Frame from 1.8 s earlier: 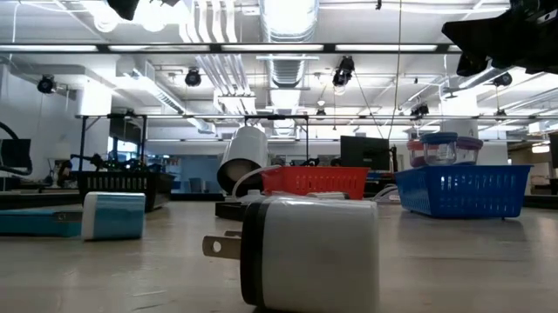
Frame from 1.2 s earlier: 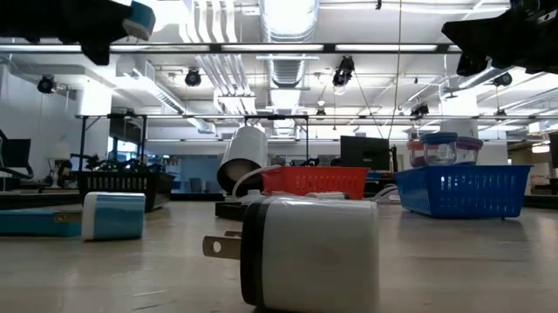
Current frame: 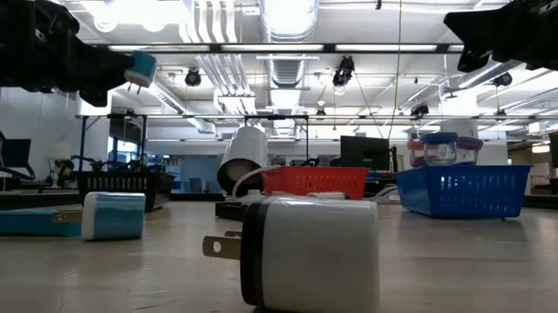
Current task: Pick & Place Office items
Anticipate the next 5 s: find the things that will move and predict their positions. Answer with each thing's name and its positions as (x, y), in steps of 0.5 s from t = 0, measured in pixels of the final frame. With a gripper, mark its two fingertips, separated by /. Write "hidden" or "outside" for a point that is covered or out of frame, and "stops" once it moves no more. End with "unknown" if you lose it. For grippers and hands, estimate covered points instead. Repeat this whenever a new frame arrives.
teal and white wall charger: (140, 69) (146, 76) (147, 57) (152, 131) hidden hidden hidden hidden hidden hidden hidden
robot's left gripper: (139, 69)/(134, 63) (142, 75)/(139, 69) (146, 56)/(148, 51) (154, 125)/(155, 126) (135, 168)/(135, 170) (135, 182)/(134, 185) (145, 160)/(145, 163) (182, 49)/(175, 35) (153, 23)/(152, 22) (153, 28)/(153, 28) (155, 33)/(155, 33)

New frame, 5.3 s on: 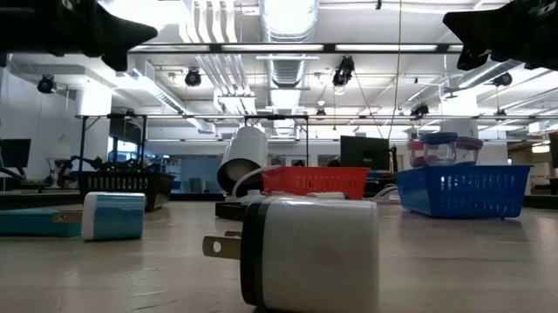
robot's left gripper: (156, 32)/(156, 32) (156, 66)/(156, 66) (149, 78)/(149, 78) (155, 89)/(155, 89) (149, 74)/(148, 74) (147, 51)/(147, 51) (146, 12)/(146, 11) outside outside outside outside
robot's right gripper: (444, 19)/(444, 19) (445, 18)/(445, 18) (445, 18)/(445, 18) (445, 18)/(445, 18) (445, 18)/(445, 18) (445, 18)/(445, 18) (444, 19)/(444, 19) (441, 27)/(441, 27) (432, 43)/(432, 43) (427, 46)/(427, 46) (426, 44)/(426, 44)

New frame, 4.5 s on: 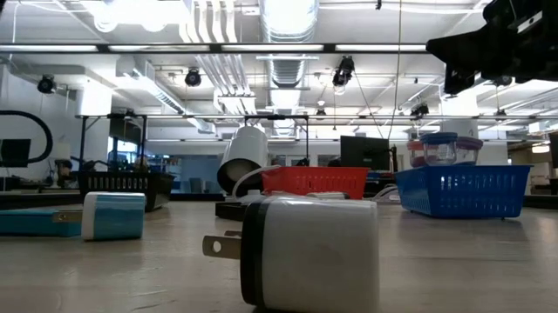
hourglass with black caps: hidden hidden hidden hidden hidden hidden hidden (145, 52) (156, 40) (167, 29) (210, 27)
robot's left gripper: outside outside outside outside outside outside (156, 25)/(148, 13) (151, 83)/(148, 74) (151, 94)/(148, 86) (160, 63)/(159, 56) (216, 41)/(215, 39)
robot's right gripper: (427, 46)/(427, 46) (426, 44)/(426, 44) (426, 44)/(426, 44) (426, 44)/(426, 44) (426, 44)/(426, 44) (426, 42)/(426, 42) (427, 39)/(427, 39) (426, 36)/(426, 36) (424, 41)/(424, 41) (420, 41)/(420, 41) (422, 8)/(414, 16)

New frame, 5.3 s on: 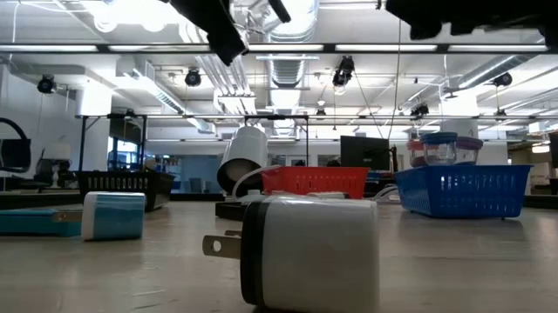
hourglass with black caps: (249, 29) (276, 36) (283, 43) (288, 38) (290, 37) (289, 40) (286, 45) (284, 47) (285, 48) (292, 46) (305, 40)
robot's left gripper: (244, 49)/(241, 48) (267, 57)/(263, 56) (274, 64)/(268, 63) (277, 61)/(272, 61) (280, 59)/(276, 58) (275, 66)/(270, 65) (275, 67)/(270, 67) (276, 68)/(271, 67) (265, 46)/(256, 36) (187, 17)/(180, 5) (149, 35)/(149, 35)
robot's right gripper: outside/(388, 6) outside outside/(317, 1) (328, 13)/(317, 13) (327, 16)/(317, 16) (303, 29)/(301, 29) (307, 20)/(302, 24) (306, 26)/(303, 30) (307, 25)/(304, 29) (308, 22)/(305, 27) (307, 18)/(304, 23)

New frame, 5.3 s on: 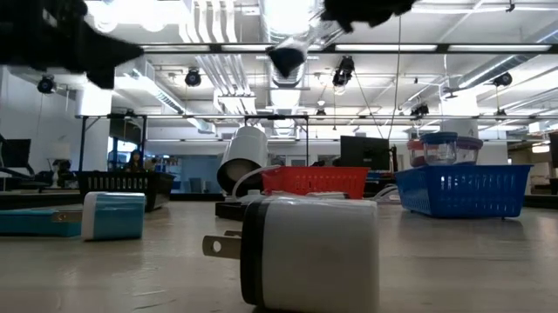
hourglass with black caps: (312, 37) (392, 6) (481, 28) (500, 82) (491, 113) (466, 172) stops
robot's right gripper: (326, 7)/(322, 15) outside outside (499, 62)/(481, 66) (490, 80)/(474, 87) (481, 106)/(477, 108) (473, 94)/(472, 95) outside outside outside (466, 3)/(463, 5)

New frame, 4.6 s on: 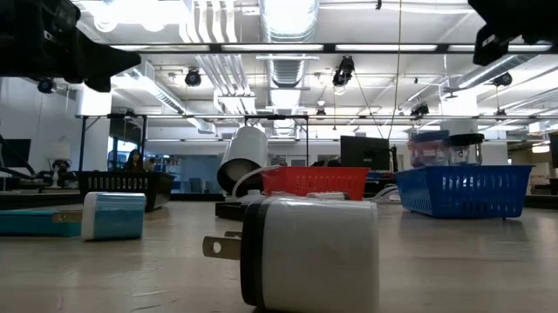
robot's left gripper: (139, 60)/(139, 59) (140, 58)/(140, 57) (139, 35)/(139, 35) (144, 49)/(144, 49) (144, 40)/(144, 40) (144, 30)/(144, 30) (144, 31)/(144, 31) (144, 34)/(144, 33) (144, 46)/(144, 46) (144, 61)/(144, 61) (144, 65)/(144, 65)
robot's right gripper: outside/(469, 1) (464, 9)/(462, 11) (459, 24)/(457, 26) (454, 31)/(452, 32) (452, 34)/(451, 35) (427, 43)/(426, 45) (354, 77)/(354, 77) (303, 124)/(303, 124) (291, 172)/(291, 173) (288, 182)/(289, 179) (282, 189)/(283, 185)

